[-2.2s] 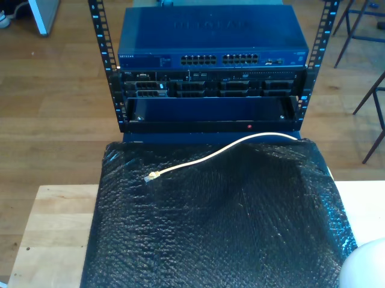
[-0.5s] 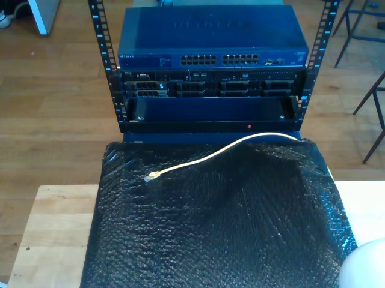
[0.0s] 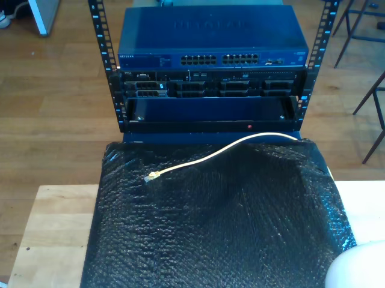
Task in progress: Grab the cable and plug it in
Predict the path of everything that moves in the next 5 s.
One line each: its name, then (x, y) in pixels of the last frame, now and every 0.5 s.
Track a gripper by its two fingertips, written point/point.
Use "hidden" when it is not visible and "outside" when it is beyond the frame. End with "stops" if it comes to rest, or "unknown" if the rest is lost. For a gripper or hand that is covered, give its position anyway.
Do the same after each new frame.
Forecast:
robot's left gripper: outside outside outside outside (7, 282)/outside (18, 272)/outside (21, 266)/outside (36, 259)/outside (38, 261)/outside stops
robot's right gripper: outside outside outside outside outside outside (383, 78)/(376, 47) (330, 74)/(325, 43) (290, 62)/(283, 31) (249, 80)/(236, 50) (220, 107)/(204, 80)

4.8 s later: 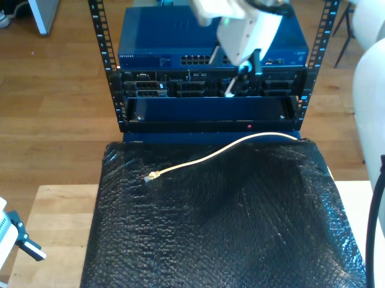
robot's left gripper: (38, 260)/outside (44, 260)/outside (49, 258)/outside (51, 254)/outside (62, 252)/outside (66, 254)/outside stops
robot's right gripper: (235, 92)/(220, 64) (198, 128)/(181, 104) (183, 150)/(167, 125) (174, 175)/(158, 149) (180, 179)/(165, 155) (174, 190)/(159, 167) (169, 182)/(156, 160) (170, 178)/(160, 160) (170, 180)/(161, 165) (169, 179)/(162, 167) (168, 178)/(163, 170)

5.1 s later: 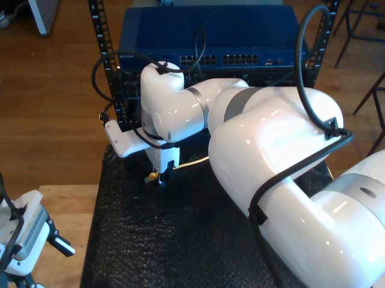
yellow ethernet cable: (227, 148) (228, 149) (268, 156) (311, 163) (344, 169) (356, 171) (360, 174) (355, 179) (343, 185) (338, 186) (331, 185)
robot's left gripper: (68, 255)/outside (68, 255)/outside (77, 243)/(64, 283) (105, 220)/(95, 259) (140, 208)/(131, 245) (170, 165)/(164, 200) (183, 133)/(180, 167) (202, 123)/(199, 158) (210, 117)/(208, 152) (215, 116)/(213, 150) (225, 120)/(222, 154)
robot's right gripper: (167, 178)/(163, 170) (167, 177)/(165, 173) (190, 165)/(189, 161) (235, 154)/(233, 149) (280, 146)/(278, 141) (308, 156)/(307, 150) (316, 161)/(315, 155) (307, 161)/(307, 155) (292, 166)/(292, 160) (292, 162)/(292, 157) (281, 153)/(281, 147)

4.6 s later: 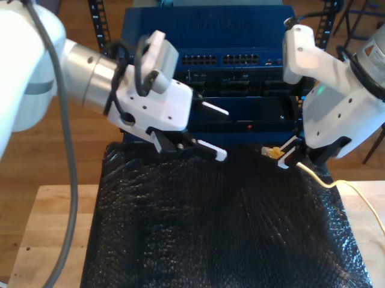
yellow ethernet cable: (337, 186) (329, 184) (321, 182) (317, 180) (313, 177) stops
robot's left gripper: (222, 119)/(219, 153) (224, 120)/(221, 154) (224, 119)/(222, 153) (223, 116)/(219, 152) (222, 116)/(218, 152) (219, 117)/(217, 147) (215, 117)/(213, 144) (219, 116)/(218, 138) (219, 118)/(218, 136) stops
robot's right gripper: (289, 162)/(289, 157) (276, 148)/(276, 143) (252, 143)/(252, 138) (241, 144)/(241, 139) (242, 142)/(241, 137) (241, 136)/(241, 130) stops

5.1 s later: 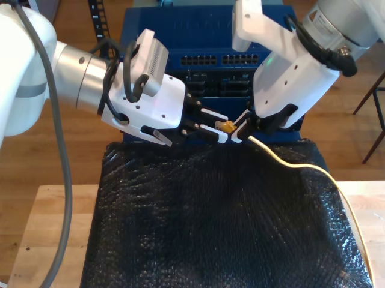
yellow ethernet cable: (310, 176) (310, 176) (310, 176) (310, 176) (309, 175) (308, 174) (307, 175) (304, 173) (300, 169) (297, 167) (296, 166)
robot's left gripper: (220, 124)/(220, 135) (220, 124)/(220, 134) (221, 126)/(221, 134) (222, 127)/(222, 131) (221, 126)/(221, 131) (219, 122)/(219, 126) (219, 124)/(219, 127) (210, 119)/(209, 121) (208, 116)/(206, 117) (204, 114)/(202, 114) (202, 113)/(199, 114)
robot's right gripper: (241, 136)/(241, 131) (242, 136)/(242, 131) (241, 136)/(241, 131) (241, 136)/(241, 131) (246, 143)/(246, 120) (261, 145)/(254, 100) (269, 146)/(253, 95) (278, 122)/(269, 63) (250, 131)/(241, 70) (249, 126)/(240, 63) (234, 121)/(226, 58)

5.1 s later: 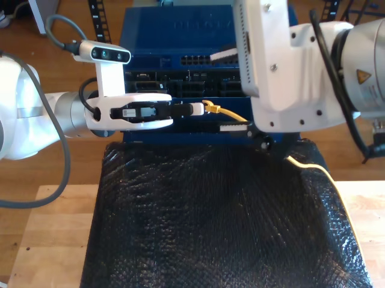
yellow ethernet cable: (296, 166) (294, 160) (293, 160) (293, 161) (292, 161) (292, 159) stops
robot's left gripper: (202, 114)/(199, 114) (195, 105)/(192, 105) (194, 106)/(190, 106) (193, 106)/(189, 106) (193, 106)/(189, 106) (192, 102)/(188, 102) stops
robot's right gripper: (230, 125)/(220, 61) (222, 126)/(213, 67) (220, 122)/(214, 76) (217, 112)/(213, 76) (213, 115)/(208, 82) (211, 115)/(207, 83) (210, 112)/(207, 86) (208, 109)/(206, 87) (210, 105)/(208, 85) stops

